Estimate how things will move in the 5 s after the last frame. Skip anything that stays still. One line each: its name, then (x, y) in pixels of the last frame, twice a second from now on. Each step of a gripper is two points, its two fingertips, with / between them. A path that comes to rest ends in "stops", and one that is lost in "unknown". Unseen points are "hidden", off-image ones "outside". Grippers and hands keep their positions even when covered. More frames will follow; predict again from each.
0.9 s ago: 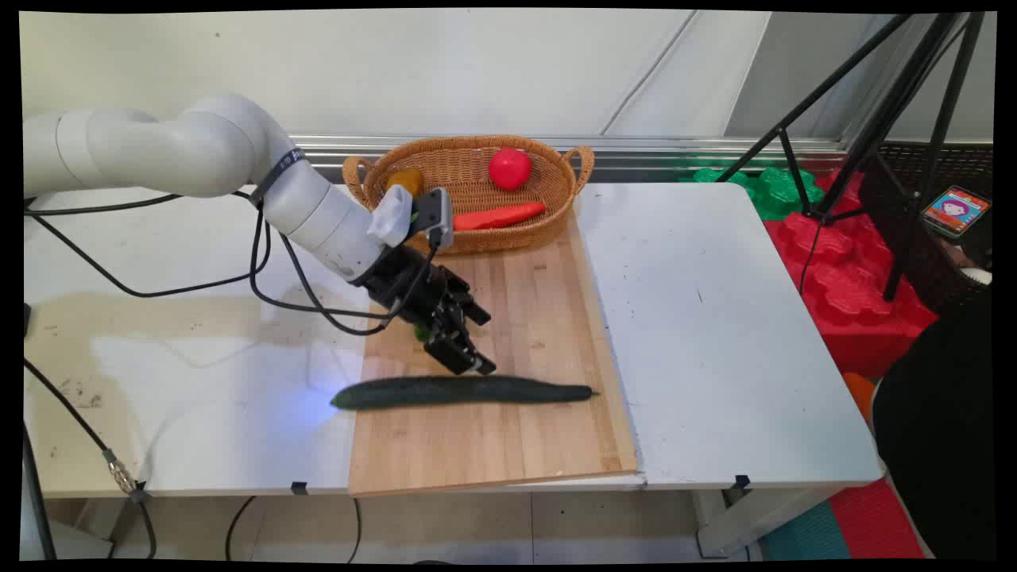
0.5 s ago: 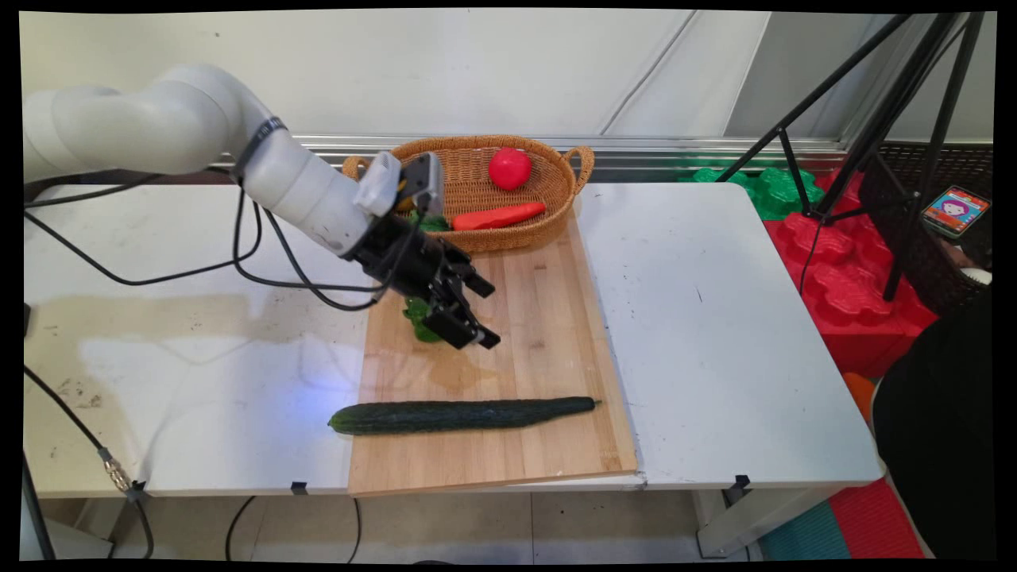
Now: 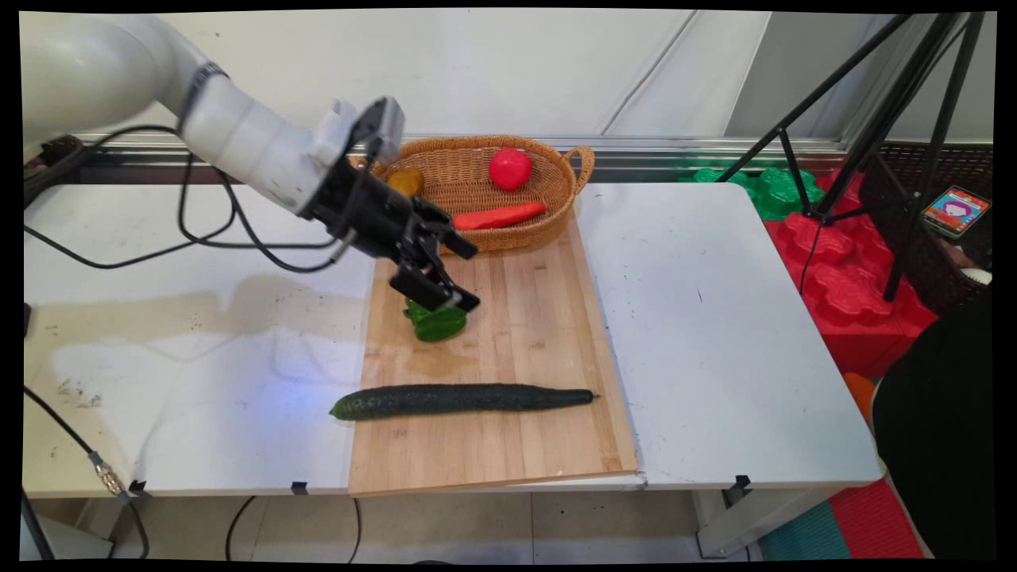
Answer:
black robot gripper: (474, 305)/(472, 253) (424, 241)/(424, 190) (392, 201)/(386, 154) (388, 173)/(372, 133) (400, 168)/(380, 147) (412, 179)/(385, 167) (424, 194)/(389, 188) (425, 201)/(387, 196) stops

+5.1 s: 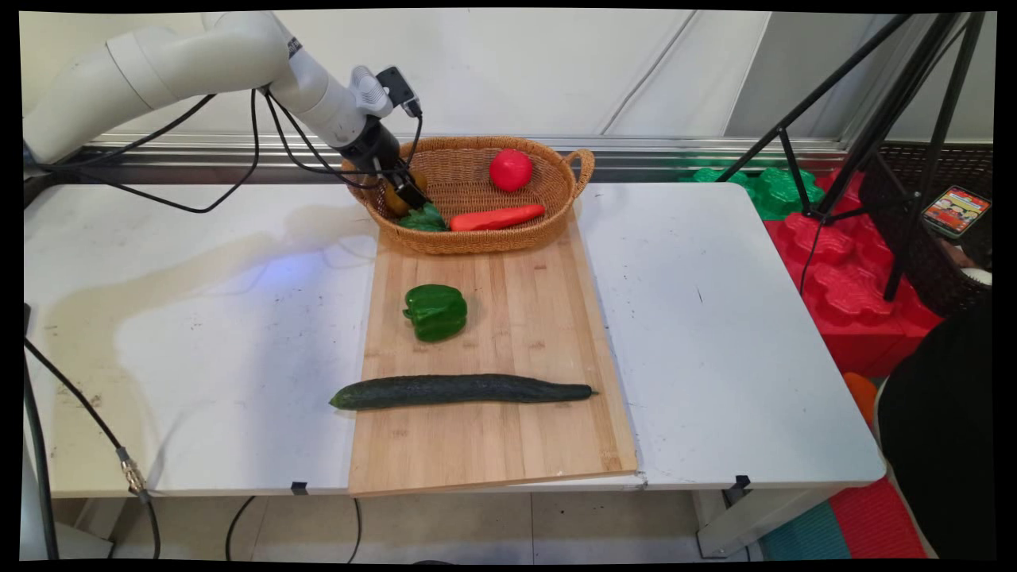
brown potato: (402, 192) (401, 194) (404, 194) (413, 173) (417, 148) (422, 154) (433, 207) (464, 253) (502, 287) (513, 309) (510, 316)
black robot gripper: (421, 205)/(388, 199) (426, 199)/(401, 187) (432, 199)/(412, 183) (437, 175)/(425, 157) (441, 147)/(433, 122) (449, 155)/(446, 124) (460, 210)/(463, 177) (491, 260)/(496, 227) (528, 295)/(533, 262) (539, 323)/(541, 286) (537, 337)/(539, 294)

